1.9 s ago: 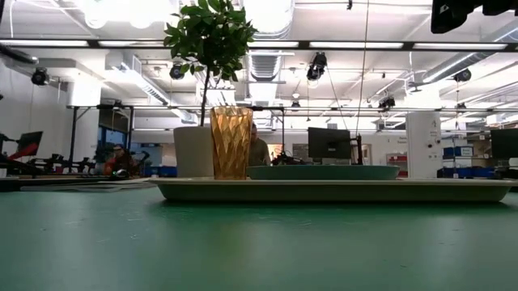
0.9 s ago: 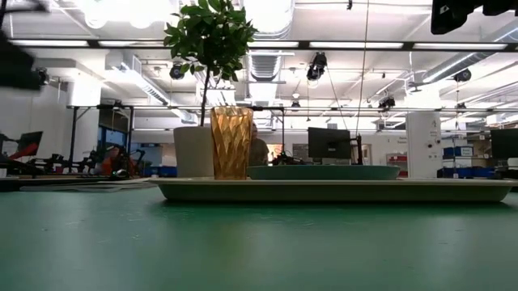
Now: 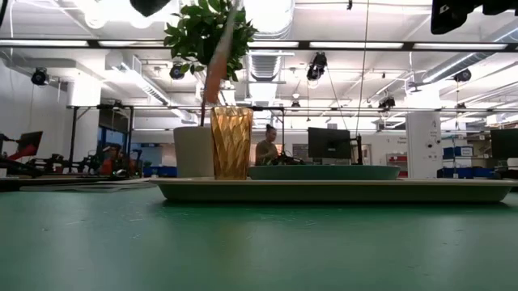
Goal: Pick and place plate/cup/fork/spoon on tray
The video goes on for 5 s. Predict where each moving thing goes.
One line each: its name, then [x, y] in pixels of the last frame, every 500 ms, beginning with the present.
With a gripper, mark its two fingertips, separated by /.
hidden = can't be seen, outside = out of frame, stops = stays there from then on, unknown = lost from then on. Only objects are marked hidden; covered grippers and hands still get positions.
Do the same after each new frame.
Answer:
metal fork with orange handle: [223, 47] [302, 15] [304, 20] [308, 18] [310, 18] [311, 19] [313, 25] [321, 60] [335, 94] [344, 105] [342, 102]
right gripper: outside outside outside [338, 3]/[348, 0] [317, 3]/[327, 0] [297, 2]/[306, 0] [289, 2]/[296, 1] [304, 23]/[309, 27] [318, 38]/[321, 44] stops

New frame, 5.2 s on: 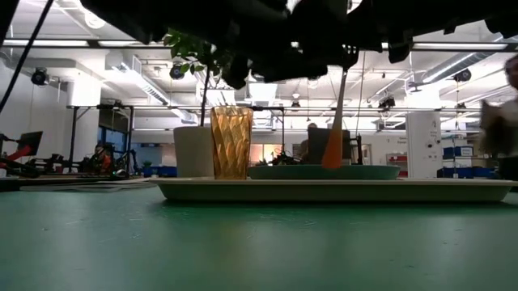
metal fork with orange handle: [341, 100] [352, 168] [410, 207] [410, 207] [410, 207] [410, 207] [410, 207] [391, 203] [371, 200] [359, 200] [359, 200]
left gripper: [350, 60]/[355, 39] [355, 74]/[360, 45] [361, 52]/[363, 47] [353, 65]/[368, 49] [381, 106]/[418, 77] [408, 164]/[453, 150] [388, 188]/[429, 187] [384, 192]/[408, 190] [380, 195]/[388, 193] [388, 145]/[395, 142] [401, 182]/[409, 179]
right gripper: [322, 37]/[325, 44] [312, 34]/[322, 44] [338, 5]/[342, 0] outside outside outside outside outside [465, 66]/[468, 72] [465, 66]/[468, 72] [459, 67]/[463, 73]

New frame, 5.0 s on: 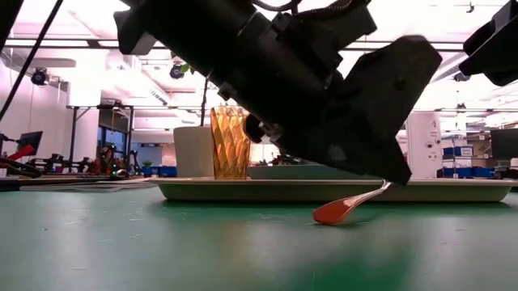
metal fork with orange handle: [359, 200] [350, 199] [352, 147] [354, 96] [323, 45] [189, 4] hidden hidden hidden hidden [251, 29]
left gripper: [401, 182]/[409, 179] [372, 202]/[383, 202] [364, 154]/[374, 151] [356, 105]/[366, 100] [350, 66]/[359, 60] outside outside outside outside outside outside
right gripper: [459, 67]/[463, 73] [457, 68]/[461, 74] outside outside outside outside [385, 6]/[389, 10] outside outside outside outside

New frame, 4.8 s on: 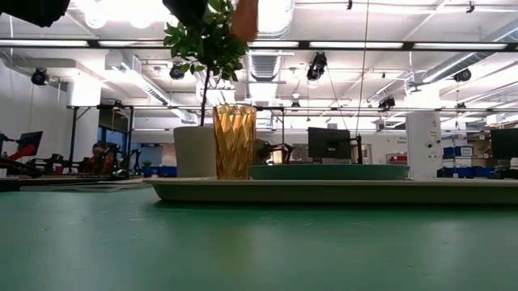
metal fork with orange handle: [246, 16] [259, 49] [261, 98] [262, 176] [264, 228] [263, 249] stops
left gripper: outside [253, 18]/[261, 2] [256, 38]/[268, 24] [255, 63]/[265, 56] [239, 59]/[245, 55] [234, 70]/[242, 64] [268, 133]/[280, 127] [237, 141]/[249, 137] [204, 196]/[225, 191] [193, 209]/[237, 199] [181, 223]/[249, 206]
right gripper: outside outside [240, 5]/[243, 11] [252, 16]/[254, 23] [290, 16]/[292, 23] [333, 7]/[335, 13] [345, 8]/[347, 14] [353, 10]/[355, 15] [359, 15]/[361, 20] stops

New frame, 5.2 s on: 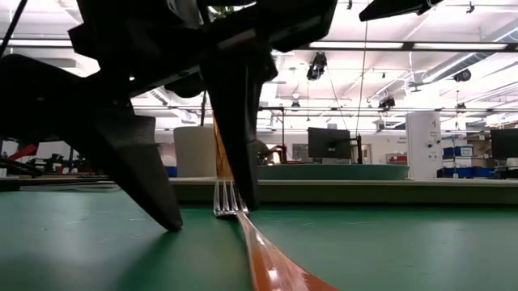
metal fork with orange handle: [261, 249] [261, 249] [261, 249] [259, 249] [239, 250] [187, 245] [134, 241] [112, 227] [106, 197] [109, 92] [182, 108]
left gripper: [176, 229]/[253, 209] [173, 223]/[226, 213] [211, 208]/[244, 201] [255, 194]/[290, 180] [225, 214]/[258, 202] [182, 219]/[216, 211] [139, 224]/[175, 220] [139, 226]/[155, 225] [139, 202]/[152, 201] [158, 104]/[168, 103] [210, 110]/[217, 109]
right gripper: [359, 15]/[361, 20] [359, 15]/[361, 20] [359, 15]/[361, 20] [359, 16]/[361, 21] [359, 17]/[362, 22] [360, 17]/[362, 22] [360, 18]/[363, 23] [360, 18]/[363, 23] [361, 20]/[363, 25] [362, 22]/[365, 27] [371, 34]/[374, 38]

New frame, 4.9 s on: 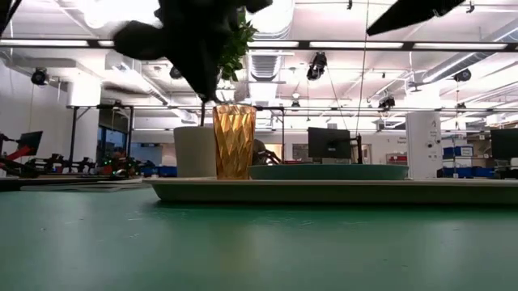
metal fork with orange handle: [174, 99] [214, 147] [201, 166] [202, 169] [198, 180] stops
left gripper: [206, 101]/[213, 99] [226, 146]/[232, 146] [201, 164]/[208, 164] [206, 167]/[213, 165] [211, 172]/[218, 169] [226, 149]/[234, 145] [255, 98]/[264, 92] [270, 49]/[279, 38] outside outside outside
right gripper: [366, 30]/[369, 35] [392, 49]/[395, 53] [396, 51]/[399, 55] [396, 51]/[399, 55] [396, 51]/[399, 55] [396, 51]/[399, 55] [395, 53]/[398, 57] [390, 47]/[393, 52] [354, 41]/[358, 46] [299, 35]/[302, 40] [244, 28]/[247, 35]

